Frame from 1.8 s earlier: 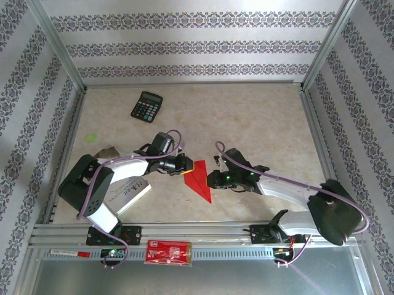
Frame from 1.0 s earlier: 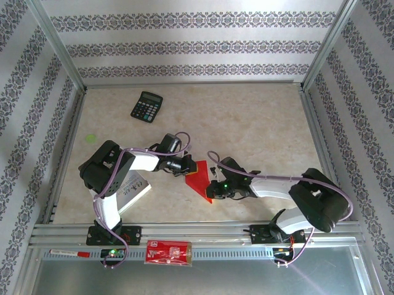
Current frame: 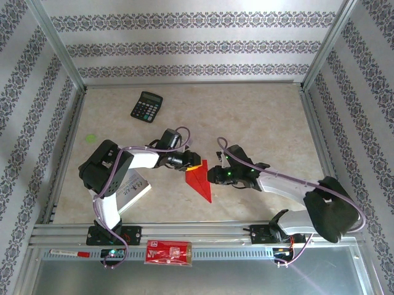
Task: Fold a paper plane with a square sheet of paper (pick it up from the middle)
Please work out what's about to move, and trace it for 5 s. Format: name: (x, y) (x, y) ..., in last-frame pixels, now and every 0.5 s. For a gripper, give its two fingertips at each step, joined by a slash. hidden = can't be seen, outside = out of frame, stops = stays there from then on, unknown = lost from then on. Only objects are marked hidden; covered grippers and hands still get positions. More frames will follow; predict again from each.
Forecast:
red folded paper: (199, 179) (199, 179) (199, 179) (199, 179) (199, 177) (234, 152) (235, 159) (211, 169) (210, 170) (209, 169) (204, 166)
robot's left gripper: (198, 166)/(202, 164) (193, 155)/(198, 153) (192, 158)/(197, 155) (190, 159)/(195, 156) (189, 158)/(194, 155) (176, 145)/(181, 142) (165, 148)/(170, 144) (157, 150)/(163, 146) (187, 168)/(190, 166) (204, 169)/(205, 169) (189, 151)/(192, 149)
robot's right gripper: (208, 177)/(211, 178) (203, 176)/(207, 176) (203, 174)/(208, 174) (201, 173)/(206, 174) (201, 174)/(201, 174) (229, 146)/(229, 146) (231, 159)/(231, 159) (199, 167)/(202, 166) (212, 162)/(217, 162) (215, 181)/(216, 181) (192, 178)/(196, 179)

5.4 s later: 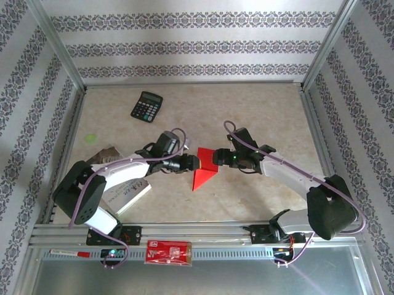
red folded paper: (205, 166) (205, 167) (203, 167) (203, 168) (203, 168) (202, 168) (202, 168) (202, 171) stops
robot's left gripper: (194, 167)/(200, 166) (200, 177)/(202, 176) (199, 178)/(199, 178) (198, 178)/(198, 178) (198, 178)/(198, 178) (197, 178)/(198, 178) (191, 169)/(196, 168) (194, 175)/(201, 179) (197, 181)/(206, 190) (197, 179)/(202, 185) (200, 181)/(201, 182)
robot's right gripper: (215, 159)/(230, 161) (227, 157)/(246, 162) (214, 167)/(223, 169) (210, 169)/(217, 172) (210, 169)/(213, 171) (211, 169)/(211, 169) (211, 169)/(211, 169) (211, 171)/(211, 171) (209, 172)/(209, 172) stops

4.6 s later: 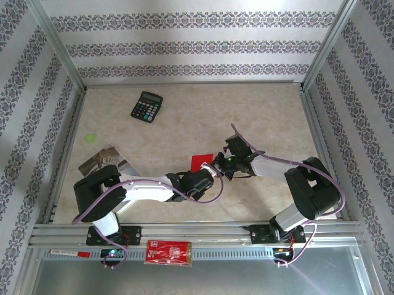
red folded paper: (199, 171) (199, 171) (201, 174) (203, 175) (206, 176) (205, 175) (204, 176) (202, 175) stops
robot's right gripper: (208, 171)/(208, 171) (207, 171)/(207, 171) (208, 167)/(210, 170) (216, 161)/(219, 163) (216, 160)/(221, 163) (214, 164)/(221, 170) (214, 165)/(218, 169) (215, 167)/(215, 167) stops

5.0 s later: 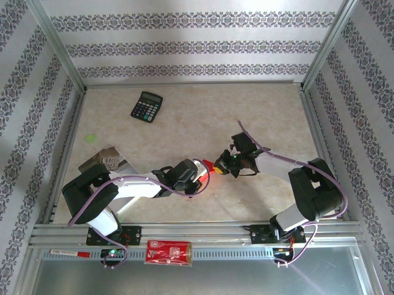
red folded paper: (201, 176) (207, 179) (210, 178) (208, 177) (207, 177) (202, 176) (198, 176) (206, 176) (212, 180) (210, 181) (209, 181)
robot's left gripper: (199, 183)/(199, 183) (204, 188)/(204, 188) (208, 188)/(208, 188) (207, 186)/(207, 186) (205, 187)/(205, 187) (201, 185)/(201, 185) (198, 184)/(198, 184) (202, 181)/(202, 181) (208, 188)/(208, 188) (205, 190)/(205, 190) (205, 189)/(205, 189)
robot's right gripper: (214, 168)/(214, 168) (219, 163)/(221, 165) (214, 164)/(218, 166) (212, 167)/(215, 169) (209, 158)/(215, 160) (210, 158)/(215, 160) (204, 163)/(208, 165) (210, 158)/(213, 159) (218, 152)/(221, 153) (214, 157)/(217, 158) (211, 172)/(212, 172)

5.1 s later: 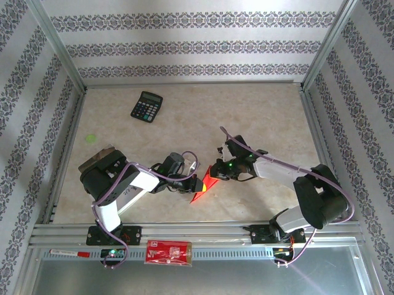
robot's left gripper: (205, 190)/(205, 190) (205, 189)/(205, 189) (206, 189)/(206, 189) (206, 189)/(206, 189) (206, 189)/(206, 189) (206, 189)/(206, 189) (203, 188)/(206, 188) (195, 184)/(199, 185) (194, 192)/(199, 194) (199, 195)/(200, 195) (202, 192)/(203, 193)

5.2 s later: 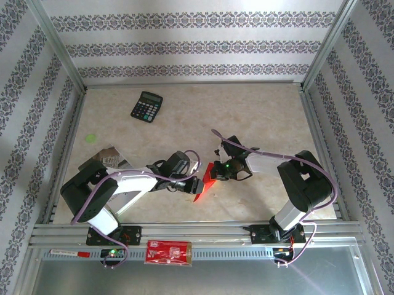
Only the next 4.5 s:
robot's left gripper: (200, 189)/(204, 190) (203, 190)/(206, 191) (208, 189)/(208, 189) (207, 187)/(208, 187) (207, 188)/(207, 188) (209, 188)/(209, 188) (209, 188)/(209, 188) (208, 189)/(208, 189) (207, 188)/(208, 188) (201, 186)/(205, 186)

